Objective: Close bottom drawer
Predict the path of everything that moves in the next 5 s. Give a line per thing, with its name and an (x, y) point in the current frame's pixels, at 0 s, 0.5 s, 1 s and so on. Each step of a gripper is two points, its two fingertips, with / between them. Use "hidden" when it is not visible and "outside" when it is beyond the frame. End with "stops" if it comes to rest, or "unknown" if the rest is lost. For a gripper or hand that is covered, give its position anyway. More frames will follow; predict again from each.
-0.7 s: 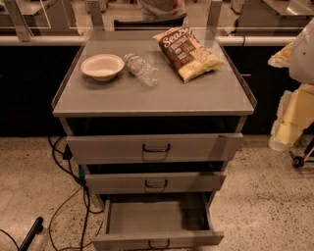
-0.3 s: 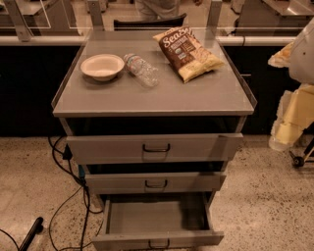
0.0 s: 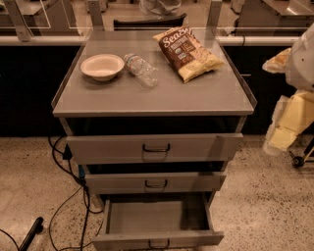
white gripper with yellow fingers: (264, 67)/(270, 151) (250, 96)/(259, 176) (233, 125)/(243, 204) (216, 154)/(225, 224) (205, 182)/(207, 221) (203, 201)/(205, 206) (198, 205)/(200, 210) (190, 214)/(191, 219) (194, 217)/(195, 221) (200, 216)/(201, 221) (193, 223)/(194, 227)

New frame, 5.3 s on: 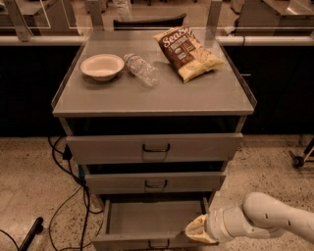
gray drawer with black handle: (158, 222) (158, 222) (158, 222) (158, 222) (158, 222) (158, 222) (157, 220) (157, 216) (156, 212) (156, 206) (156, 200)
white gripper with yellow fingers: (186, 229)/(186, 234) (185, 236)/(186, 240) (185, 239)/(187, 243) (185, 240)/(186, 244) (184, 242)/(185, 246) (185, 243)/(186, 246) (185, 238)/(187, 247) (186, 231)/(189, 249) (187, 223)/(190, 249) (186, 213)/(187, 233) (185, 203)/(184, 216)

